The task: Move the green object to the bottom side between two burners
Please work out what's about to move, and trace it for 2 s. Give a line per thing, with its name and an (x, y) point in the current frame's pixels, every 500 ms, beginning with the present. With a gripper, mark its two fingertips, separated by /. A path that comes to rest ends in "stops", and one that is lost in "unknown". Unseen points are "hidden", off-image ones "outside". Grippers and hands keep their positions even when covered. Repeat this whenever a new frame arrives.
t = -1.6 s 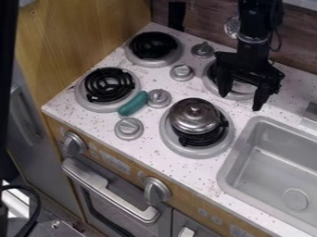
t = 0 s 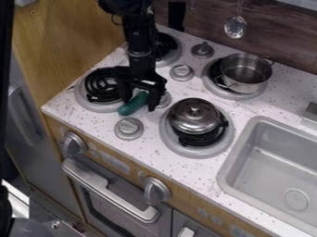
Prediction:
green toy cucumber: (133, 103) (142, 105) (141, 105) (129, 96) (118, 86)
black robot gripper: (126, 102)/(151, 111) (131, 108)/(154, 115) (133, 109)/(148, 114) (120, 101)/(137, 106) (107, 94)/(126, 97)

